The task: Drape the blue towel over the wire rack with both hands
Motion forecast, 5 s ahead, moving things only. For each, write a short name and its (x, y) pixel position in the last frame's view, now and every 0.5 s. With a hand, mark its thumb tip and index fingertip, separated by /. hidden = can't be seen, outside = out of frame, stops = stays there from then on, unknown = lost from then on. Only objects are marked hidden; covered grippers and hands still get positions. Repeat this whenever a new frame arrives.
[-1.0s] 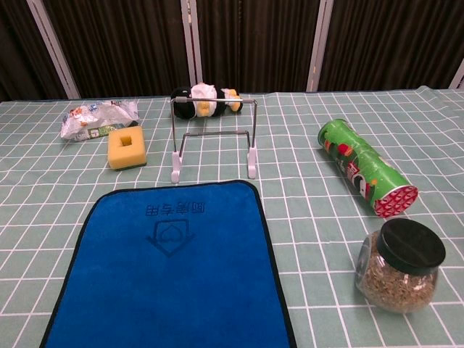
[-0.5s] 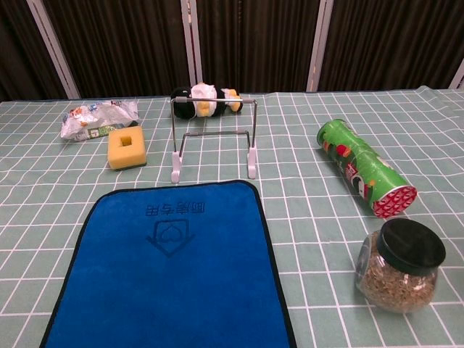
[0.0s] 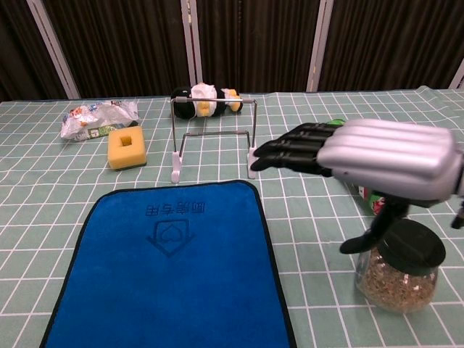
left robot hand: outside outside outside outside outside outside outside (30, 180)/(46, 143) (49, 253)/(91, 211) (64, 260)/(105, 221) (79, 262)/(117, 227)
right robot hand: (342, 249)/(252, 167) (283, 270)/(211, 232) (271, 258)/(201, 224) (275, 252)/(208, 223) (263, 252)/(202, 224) (250, 249)/(210, 232) (238, 244)/(228, 240) (229, 243)/(219, 240) stops

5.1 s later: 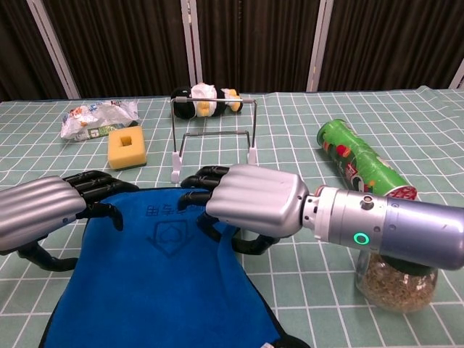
blue towel: (166, 268) (167, 268) (166, 261) (166, 167) (171, 85) (184, 82) (197, 110) (202, 122) (203, 129) (201, 133) (201, 133)
left robot hand: (82, 262)/(120, 228) (93, 256)/(123, 237) (94, 221)/(113, 209) (92, 122)/(109, 105) (99, 42)/(112, 23) (111, 40)/(127, 26) (121, 85)/(134, 70) (127, 99)/(142, 84) (128, 105)/(152, 84) (109, 116)/(130, 59) (43, 113)/(56, 45)
right robot hand: (230, 244)/(220, 240) (230, 244)/(220, 241) (225, 220)/(214, 214) (221, 114)/(201, 100) (227, 23)/(210, 1) (249, 29)/(234, 12) (267, 75)/(254, 59) (271, 91)/(259, 75) (273, 106)/(251, 79) (274, 113)/(244, 71) (315, 111)/(280, 45)

